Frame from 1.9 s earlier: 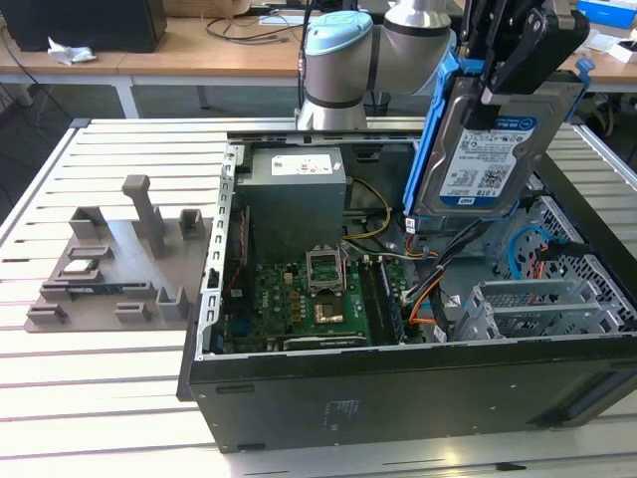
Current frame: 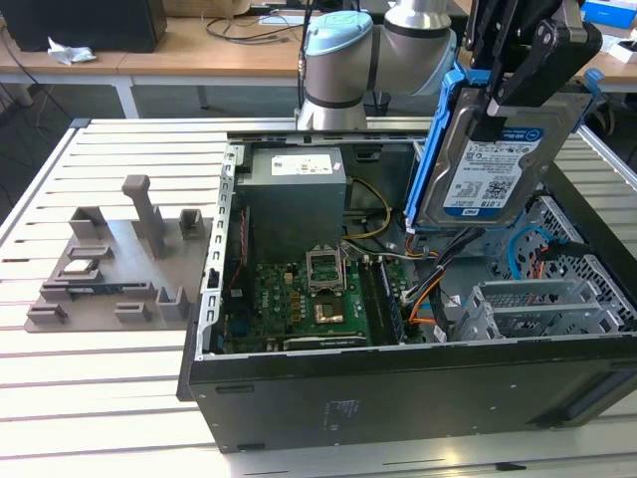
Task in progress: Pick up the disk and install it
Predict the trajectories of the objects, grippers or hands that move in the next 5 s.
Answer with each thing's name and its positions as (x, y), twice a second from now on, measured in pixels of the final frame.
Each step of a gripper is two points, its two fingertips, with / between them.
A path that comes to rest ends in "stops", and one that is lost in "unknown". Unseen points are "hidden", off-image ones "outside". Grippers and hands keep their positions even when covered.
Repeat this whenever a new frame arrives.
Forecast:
hard disk in blue caddy: (500, 152) (505, 160) (521, 187) (526, 194) (527, 196) (530, 201) (533, 205) (536, 209) (543, 212) (557, 212) (571, 212)
gripper: (465, 120)/(474, 139) (467, 123)/(476, 143) (483, 153)/(495, 176) (487, 160)/(499, 184) (488, 162)/(500, 186) (489, 164)/(501, 189) (490, 166)/(502, 191) (495, 176)/(508, 202) (505, 177)/(518, 203) (522, 177)/(536, 203) (535, 177)/(550, 203)

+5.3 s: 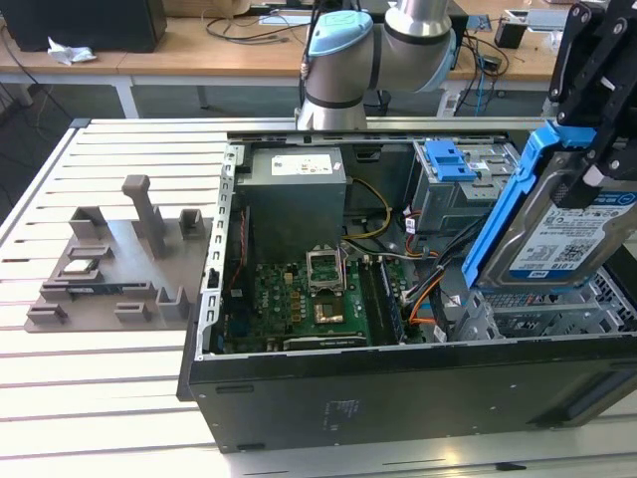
hard disk in blue caddy: (579, 212) (587, 215) (595, 218) (603, 220) (607, 223) (603, 226) (599, 230) (594, 236) (588, 244) (583, 249) (579, 254)
gripper: (542, 177)/(558, 202) (556, 177)/(573, 202) (569, 182)/(586, 207) (573, 187)/(590, 212) (573, 187)/(590, 212) (573, 187)/(590, 212) (562, 197)/(578, 221) (558, 201)/(573, 225) (551, 212)/(565, 236) (548, 217)/(562, 241) (545, 221)/(559, 245)

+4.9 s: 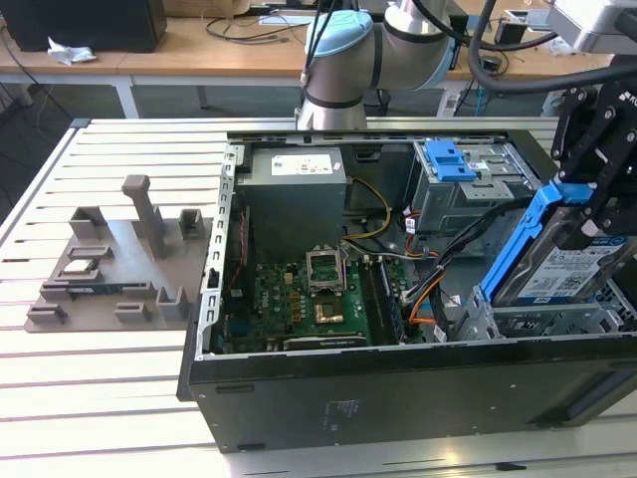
hard disk in blue caddy: (580, 253) (576, 258) (572, 262) (568, 267) (563, 272) (521, 321) stops
gripper: (545, 220)/(559, 244) (542, 226)/(555, 250) (536, 235)/(549, 259) (533, 239)/(546, 263) (532, 242)/(544, 266) (530, 239)/(546, 269) (532, 242)/(544, 266) (537, 253)/(538, 255) stops

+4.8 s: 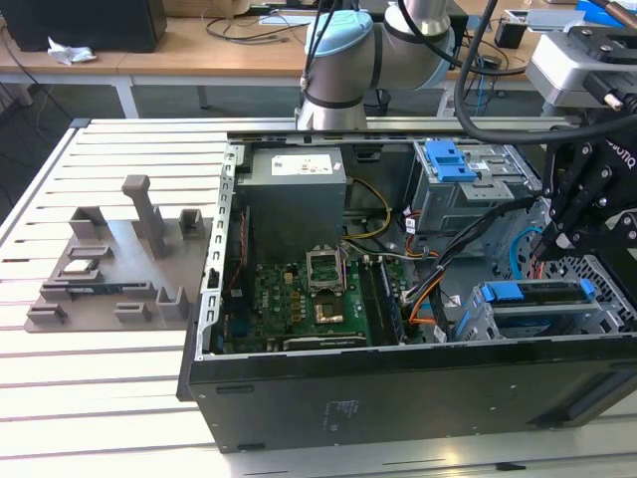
gripper: (537, 254)/(537, 254) (537, 254)/(537, 254) (531, 240)/(545, 268) (532, 240)/(546, 268) (541, 239)/(556, 267) (549, 238)/(565, 266) (561, 237)/(577, 265) (571, 236)/(588, 264) (579, 235)/(596, 262) (588, 234)/(606, 262) (593, 233)/(610, 260)

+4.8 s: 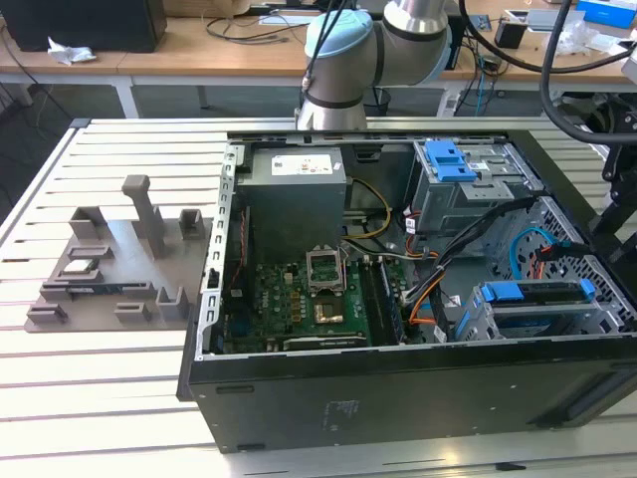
black SATA power connector: (567, 250) (567, 250) (567, 250) (567, 250) (567, 250) (566, 250) (566, 250) (566, 253) (565, 257) (565, 260) (565, 263)
gripper: (594, 233)/(612, 260) (587, 232)/(604, 258) (574, 230)/(590, 255) (560, 235)/(575, 259) (560, 236)/(574, 260) (563, 242)/(571, 255) (565, 246)/(568, 252) (565, 249)/(568, 254) (566, 257)/(569, 262) (565, 260)/(568, 265) (564, 263)/(567, 268)

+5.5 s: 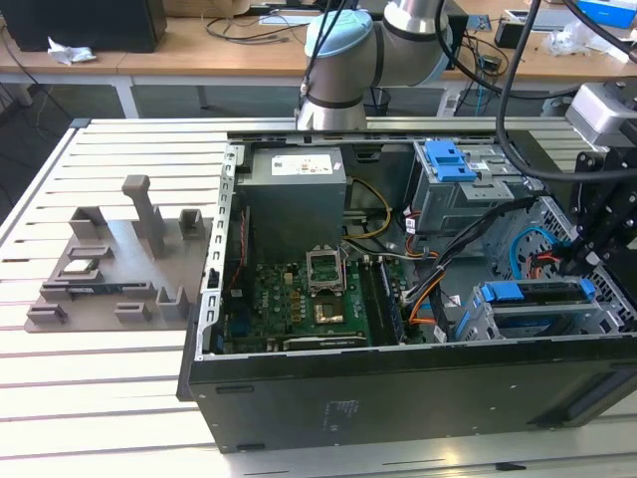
black SATA power connector: (564, 265) (563, 268) (561, 272) (558, 276) (556, 279) stops
gripper: (564, 265)/(567, 270) (560, 267)/(563, 273) (559, 269)/(562, 275) (555, 273)/(559, 278) (552, 276)/(555, 281) (550, 278)/(553, 283) (550, 278)/(552, 284) (548, 275)/(554, 286) (554, 265)/(560, 277) (563, 260)/(563, 260) (572, 247)/(572, 247)

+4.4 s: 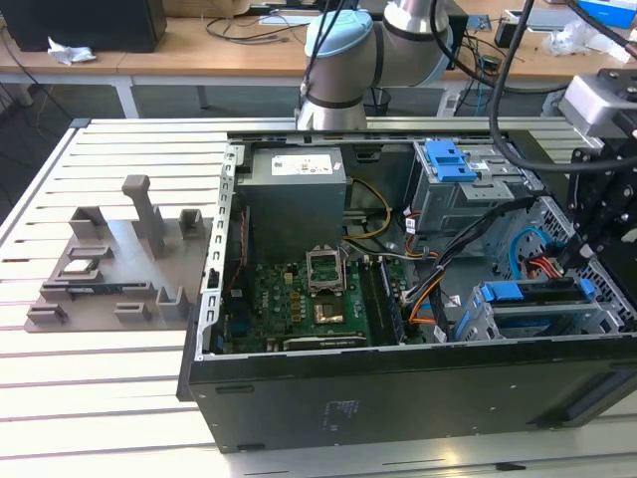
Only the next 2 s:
gripper: (561, 262)/(562, 263) (570, 250)/(570, 250) (579, 237)/(579, 238) stops

